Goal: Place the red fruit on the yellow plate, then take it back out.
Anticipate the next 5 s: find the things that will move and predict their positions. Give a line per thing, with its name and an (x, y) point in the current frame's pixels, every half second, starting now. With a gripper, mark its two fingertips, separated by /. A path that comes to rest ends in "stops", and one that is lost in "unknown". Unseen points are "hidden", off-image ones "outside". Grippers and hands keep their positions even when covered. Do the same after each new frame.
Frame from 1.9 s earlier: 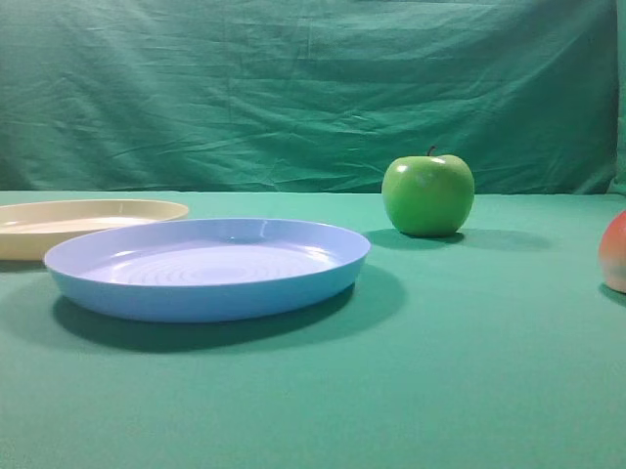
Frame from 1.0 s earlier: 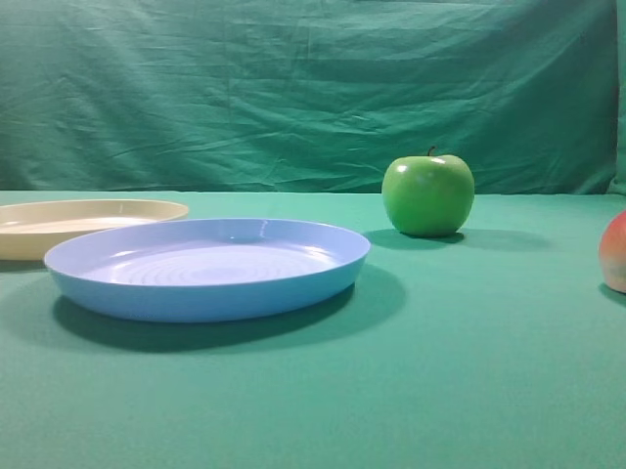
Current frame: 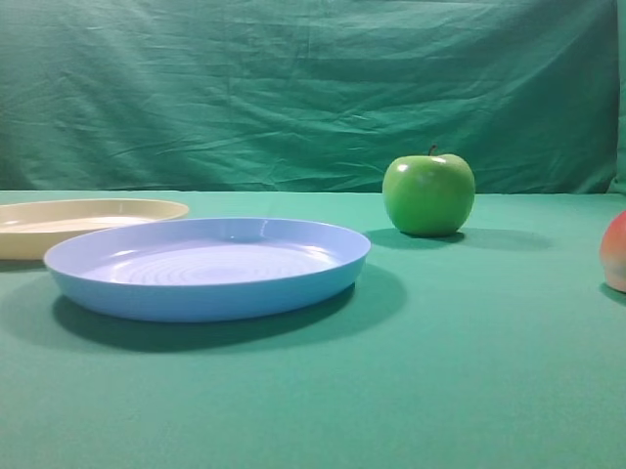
red fruit: (624, 251) (624, 251) (624, 251) (624, 251) (624, 251) (614, 224) (564, 111) hidden (94, 144) (84, 201) (83, 203)
black robot gripper: outside outside outside outside (608, 227)/(624, 220) (597, 244)/(621, 231) (526, 131)/(602, 112) outside (60, 146)/(135, 124) (36, 173)/(140, 170) outside

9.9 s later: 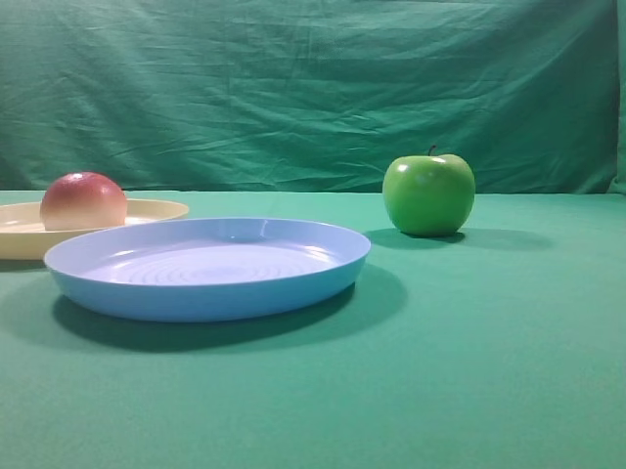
red fruit: (83, 203) (83, 203) (83, 203) (83, 203) (83, 203) (86, 203) (98, 172) hidden (515, 0) hidden hidden
black robot gripper: outside outside outside (90, 55)/(120, 60) (59, 135)/(124, 125) (35, 218)/(129, 193) (64, 193)/(135, 169) outside outside outside outside

